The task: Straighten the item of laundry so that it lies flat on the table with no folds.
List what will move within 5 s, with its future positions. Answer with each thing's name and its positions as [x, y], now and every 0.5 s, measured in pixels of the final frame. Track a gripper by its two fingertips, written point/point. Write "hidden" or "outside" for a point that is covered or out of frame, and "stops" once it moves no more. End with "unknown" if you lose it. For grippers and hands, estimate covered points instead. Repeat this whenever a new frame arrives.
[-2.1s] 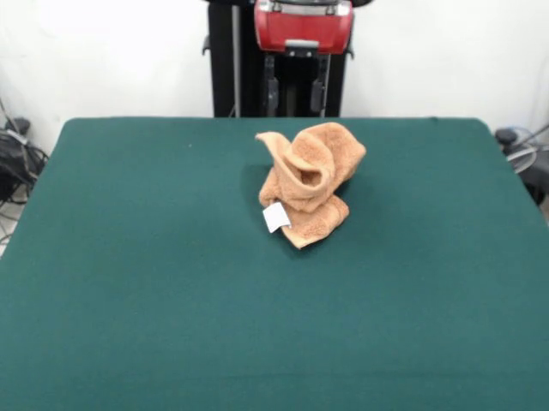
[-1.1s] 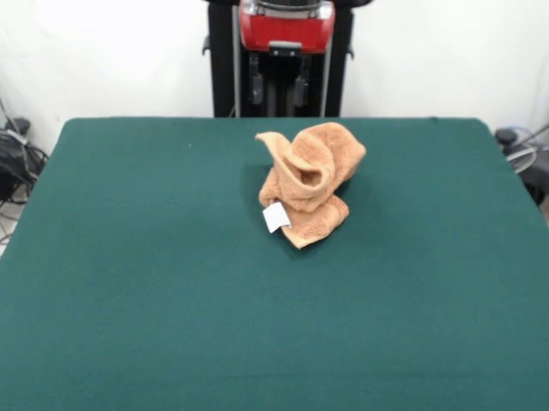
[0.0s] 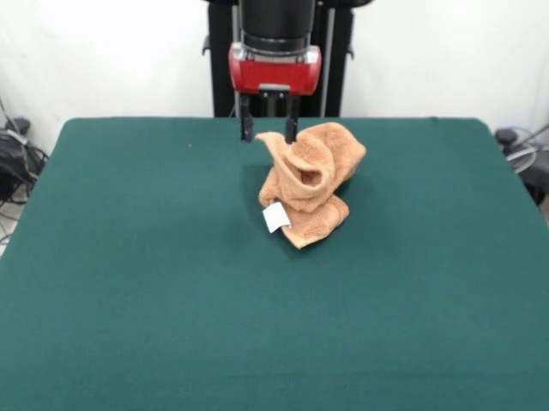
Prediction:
gripper: [288, 138]/[256, 137] [292, 150]/[261, 150] [292, 150]/[261, 150] [290, 150]/[260, 150] [291, 149]/[260, 150] [296, 152]/[267, 153] [303, 161]/[275, 163] [303, 164]/[274, 166] [300, 166]/[272, 168] [292, 164]/[264, 166] [285, 164]/[263, 165]

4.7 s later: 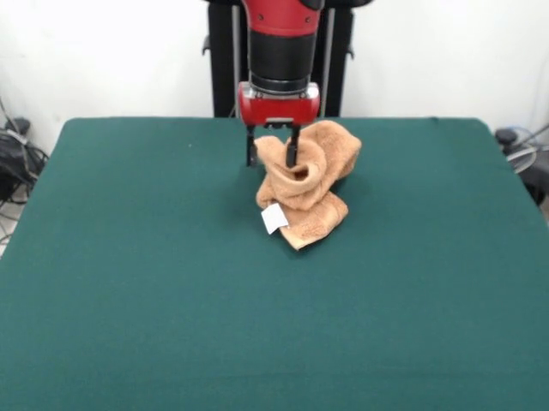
orange towel: [306, 180] [307, 181] [306, 179] [305, 177] [294, 175] [263, 170] [232, 167] [225, 159] [209, 139] [171, 121] [162, 110]
gripper: [289, 164]/[261, 165] [268, 164]/[268, 164] [265, 162]/[265, 162] [262, 160]/[262, 160] [248, 155]/[248, 155] [209, 138]/[209, 138] [180, 120]/[180, 120] [181, 108]/[181, 108] [166, 71]/[166, 71] [148, 25]/[148, 25] outside

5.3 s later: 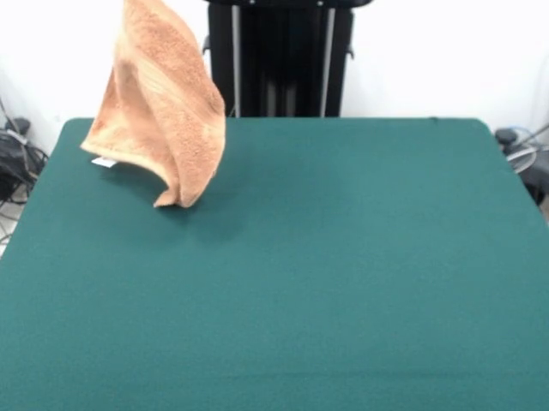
orange towel: [161, 104] [164, 103] [166, 104] [166, 105] [162, 107] [151, 111] [146, 115] [146, 117] [127, 123] [100, 128] [68, 138]
gripper: outside outside outside outside outside outside outside outside outside outside [13, 2]/[13, 2]

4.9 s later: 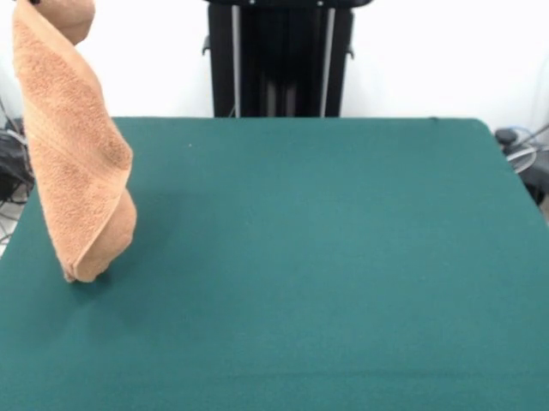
orange towel: [74, 135] [46, 146] [47, 151] [65, 156] [105, 181] [154, 219] [187, 253] [194, 266] [196, 264] [203, 253] [214, 228]
gripper: outside outside outside [22, 20]/[22, 20] [79, 40]/[79, 40] [183, 85]/[183, 85] [261, 120]/[261, 120] [282, 140]/[282, 140] [283, 136]/[283, 136] [273, 111]/[273, 111] [256, 65]/[256, 65]

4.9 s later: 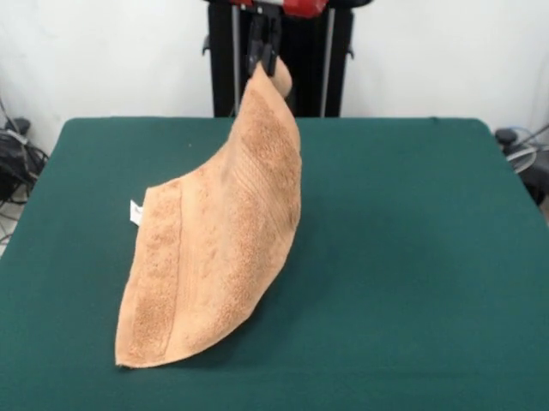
orange towel: [214, 230] [210, 219] [209, 241] [222, 252] [226, 254] [229, 255] [232, 256] [234, 256] [238, 254] [253, 250] [283, 245]
gripper: [260, 71]/[260, 71] [223, 60]/[223, 60] [212, 102]/[212, 102] [240, 136]/[240, 136] [264, 141]/[264, 141] [282, 141]/[282, 141] [301, 148]/[301, 148] [320, 152]/[320, 152] [343, 157]/[343, 157] [366, 159]/[366, 159] [408, 155]/[408, 155]

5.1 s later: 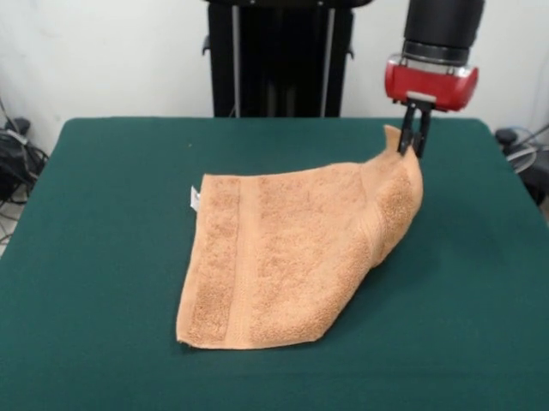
orange towel: [290, 244] [298, 243] [298, 245] [305, 249] stops
gripper: [412, 154]/[412, 154] [414, 150]/[414, 150] [413, 153]/[406, 151] [421, 160]/[391, 152] [418, 161]/[388, 153] [387, 176]/[360, 166] [373, 185]/[348, 174] [384, 187]/[358, 177] [379, 187]/[352, 177] [369, 184]/[343, 175] [299, 175]/[279, 168]

